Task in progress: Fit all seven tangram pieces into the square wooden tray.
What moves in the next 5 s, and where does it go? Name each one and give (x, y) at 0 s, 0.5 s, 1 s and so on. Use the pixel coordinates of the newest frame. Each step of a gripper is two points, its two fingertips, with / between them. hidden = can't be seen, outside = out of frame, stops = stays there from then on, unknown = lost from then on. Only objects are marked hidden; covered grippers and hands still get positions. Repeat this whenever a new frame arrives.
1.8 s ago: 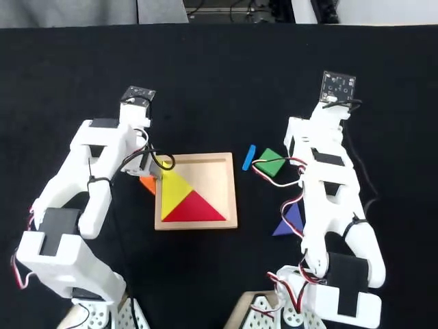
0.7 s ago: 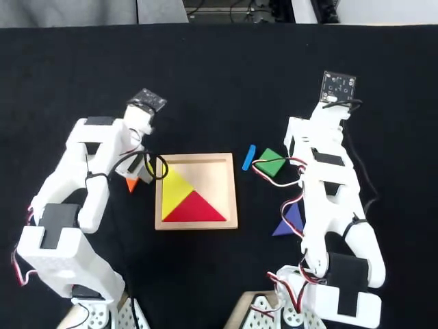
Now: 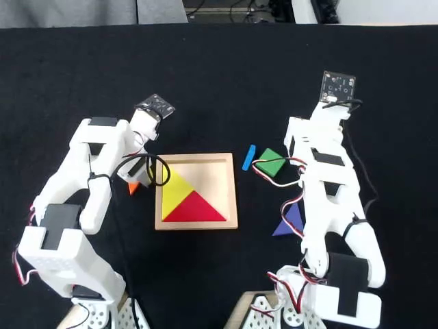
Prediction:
orange parallelogram piece: (136, 178) (133, 184) (178, 184) (211, 188) (219, 195) stops
left gripper: (129, 172)/(144, 181) (127, 178)/(142, 187) (170, 180)/(187, 181) (202, 186)/(219, 183) (211, 193)/(229, 190) (206, 189)/(227, 183) (201, 180)/(225, 172) (202, 178)/(227, 169) (207, 181)/(232, 171) (209, 183)/(232, 174) (212, 184)/(229, 179)

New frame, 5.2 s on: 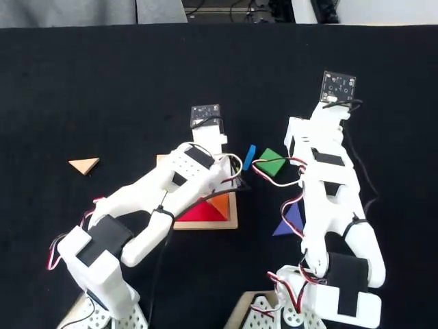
purple triangle piece: (291, 223) (291, 223) (291, 223) (291, 223) (291, 223) (291, 223) (291, 223) (291, 223) (291, 223) (286, 208) (280, 189)
left gripper: (214, 184)/(227, 181) (216, 188)/(227, 186) (168, 158)/(190, 151) (38, 187)/(61, 184) outside outside (44, 190)/(69, 186) (54, 211)/(79, 206) (65, 233)/(90, 225) (90, 209)/(117, 199) (118, 174)/(148, 161)
right gripper: (309, 167)/(322, 169) (309, 167)/(322, 169) (309, 167)/(322, 169) (309, 167)/(322, 169) (309, 167)/(322, 169) (321, 168)/(333, 170) (325, 178)/(336, 179) (311, 201)/(320, 196) (298, 224)/(305, 214) (292, 215)/(299, 204) (288, 197)/(296, 187)

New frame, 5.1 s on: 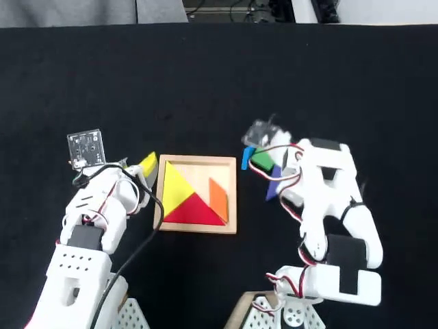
purple triangle piece: (279, 185) hidden hidden (280, 184) (280, 184) (280, 184) (280, 184) (280, 184) (280, 184) (280, 183) (275, 177)
right gripper: (287, 193)/(295, 184) (293, 181)/(305, 177) (291, 191)/(307, 193) (281, 179)/(298, 184) (273, 173)/(294, 180) (275, 173)/(295, 180) (276, 173)/(295, 180) (278, 173)/(296, 180) (278, 173)/(296, 180) (278, 173)/(295, 180) (274, 168)/(289, 172)

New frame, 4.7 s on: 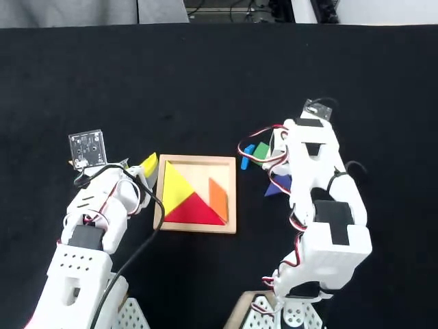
purple triangle piece: (279, 183) (272, 173) (231, 166) (221, 169) (221, 168) (220, 167) (220, 173) hidden hidden (223, 172) (223, 173)
right gripper: (279, 173)/(294, 180) (270, 165)/(285, 167) (228, 171)/(240, 161) (219, 175)/(230, 164) (218, 174)/(229, 163) (216, 173)/(228, 162) (213, 175)/(228, 162) (197, 175)/(210, 165) (198, 184)/(208, 174) (207, 181)/(218, 172) (222, 172)/(233, 164)

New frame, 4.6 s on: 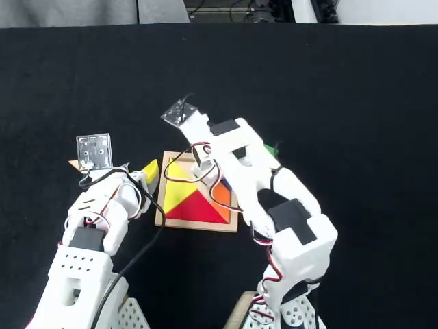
left gripper: (127, 170)/(156, 160) (128, 170)/(156, 160) (128, 170)/(156, 161) (128, 169)/(157, 161) (128, 169)/(157, 161) (132, 171)/(161, 164) (135, 172)/(164, 167) stops
right gripper: (209, 180)/(220, 171) (225, 170)/(237, 162) (240, 161)/(253, 154) (256, 152)/(270, 145) (243, 150)/(260, 147) (234, 153)/(254, 150) (229, 153)/(251, 149) (226, 148)/(249, 145) (230, 143)/(252, 142) stops

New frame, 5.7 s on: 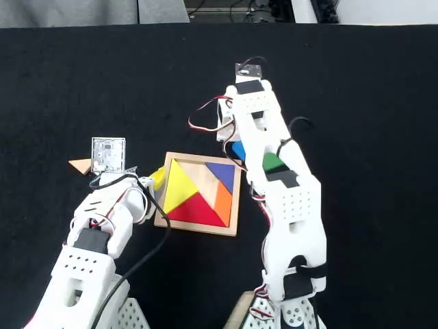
small blue triangle piece: (242, 149) (229, 141) hidden hidden (192, 168) (189, 167) stops
left gripper: (136, 172)/(165, 167) (126, 174)/(155, 168) (86, 183)/(115, 177) (83, 192)/(111, 186) stops
right gripper: (234, 143)/(250, 144) (214, 145)/(227, 138) (185, 168)/(193, 155) (183, 173)/(191, 161) (189, 168)/(198, 156) (199, 181)/(207, 170) (197, 180)/(204, 171) (194, 174)/(203, 165) (197, 163)/(207, 155) (200, 153)/(209, 147) (186, 156)/(196, 149)

